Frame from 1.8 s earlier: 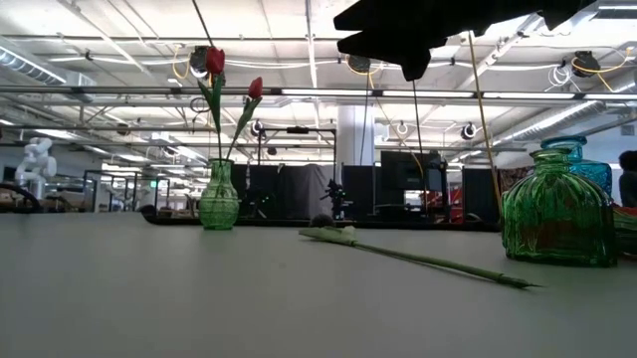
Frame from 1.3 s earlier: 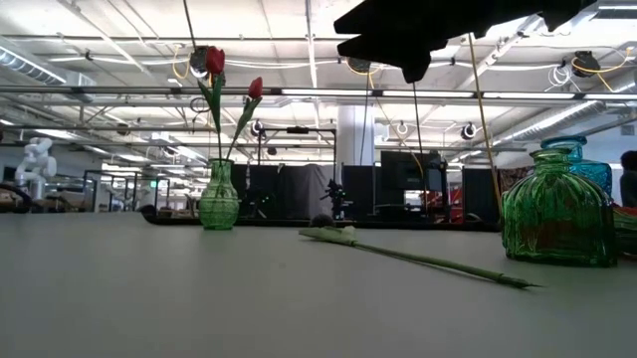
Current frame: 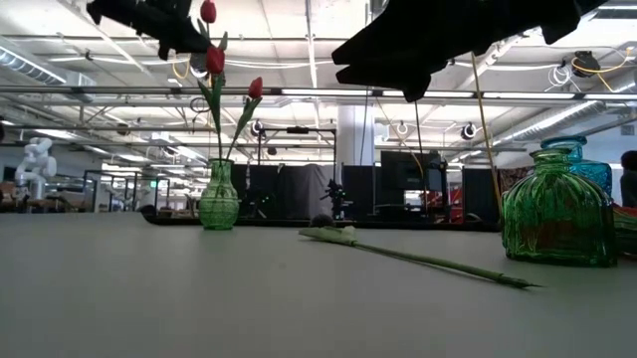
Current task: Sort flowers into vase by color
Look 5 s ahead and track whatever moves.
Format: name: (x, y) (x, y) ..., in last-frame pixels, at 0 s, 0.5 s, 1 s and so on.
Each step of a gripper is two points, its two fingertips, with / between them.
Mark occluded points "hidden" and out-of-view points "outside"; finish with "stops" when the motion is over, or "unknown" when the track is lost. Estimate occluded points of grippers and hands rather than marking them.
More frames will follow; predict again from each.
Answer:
red tulip: (210, 62) (210, 63) (211, 71) (213, 76) (216, 81) (221, 101) (228, 134) stops
robot's left gripper: (214, 49)/(214, 48) (215, 47)/(215, 47) (213, 54)/(213, 53) (219, 56)/(219, 55) (220, 58)/(220, 57) (221, 69)/(222, 66) (215, 80)/(217, 74) (201, 60)/(204, 55) (178, 21)/(180, 14) (162, 3)/outside outside

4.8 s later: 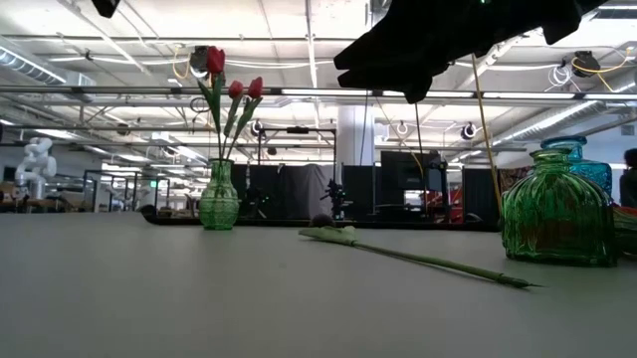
robot's left gripper: outside outside (121, 26)/(112, 12) (135, 56)/(129, 42) (145, 33)/(139, 20) (149, 27)/(144, 15) (150, 29)/(146, 17) (151, 41)/(151, 31) stops
robot's right gripper: (336, 65)/(339, 81) (335, 65)/(339, 82) (335, 65)/(338, 82) (335, 65)/(338, 82) (334, 70)/(338, 86) (336, 85)/(343, 108) (356, 107)/(372, 127) (362, 137)/(379, 157) (339, 209)/(363, 227) (327, 207)/(350, 222) (324, 229)/(347, 243)

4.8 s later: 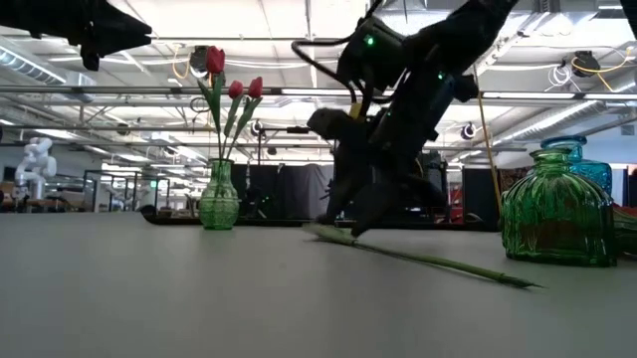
dark purple tulip: (384, 251) (351, 251) (337, 248) (326, 232) (372, 227) (419, 239) (429, 249) (429, 249) (429, 249) (411, 249) (402, 249)
robot's right gripper: (327, 218)/(349, 232) (320, 226)/(340, 238) (330, 232)/(331, 232) (331, 217)/(331, 217) (362, 187)/(362, 187) (407, 205)/(407, 205) (403, 204)/(416, 208) (406, 206)/(425, 212) (406, 229)/(427, 234) (400, 242)/(422, 248) (400, 243)/(420, 249)

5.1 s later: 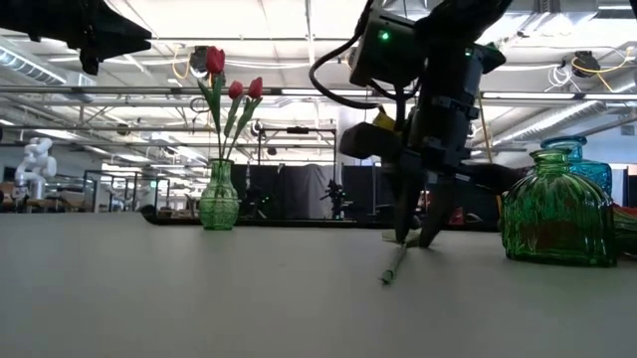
dark purple tulip: (402, 249) (371, 247) (366, 247) (357, 247) (353, 246) (354, 230) (357, 195) (367, 147) (405, 95) (438, 61) (476, 52)
robot's right gripper: (397, 241)/(416, 246) (396, 230)/(414, 233) (389, 228)/(406, 231) (377, 224)/(394, 228) (366, 238)/(381, 243) (367, 238)/(367, 238) (360, 190)/(360, 190) (369, 120)/(369, 120) (399, 70)/(399, 70) (435, 30)/(435, 30) (471, 5)/(471, 5)

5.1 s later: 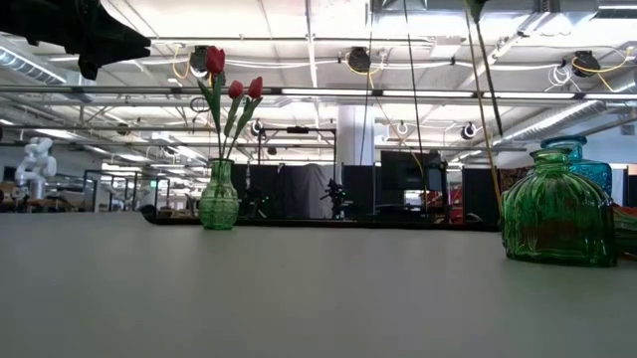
dark purple tulip: (484, 52) (513, 42) (546, 48) (532, 56) (530, 68) (528, 81) (527, 89) stops
robot's right gripper: (478, 0)/(478, 0) outside outside (523, 14)/(523, 14) (520, 40)/(520, 40) (519, 42)/(519, 42) (530, 32)/(525, 47) (543, 24)/(543, 38) (528, 23)/(534, 30) stops

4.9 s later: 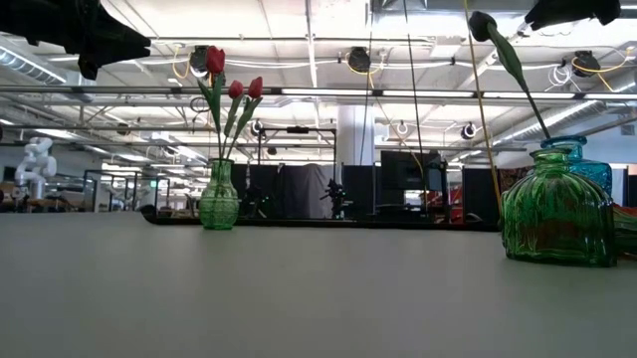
robot's right gripper: (526, 21)/(531, 28) (527, 27)/(532, 33) (537, 50)/(545, 54) (526, 44)/(535, 50) (517, 67)/(526, 75) (543, 101)/(557, 105) (551, 114)/(569, 118) (547, 154)/(565, 158) (540, 173)/(558, 178) (542, 194)/(560, 199) (536, 206)/(554, 211)

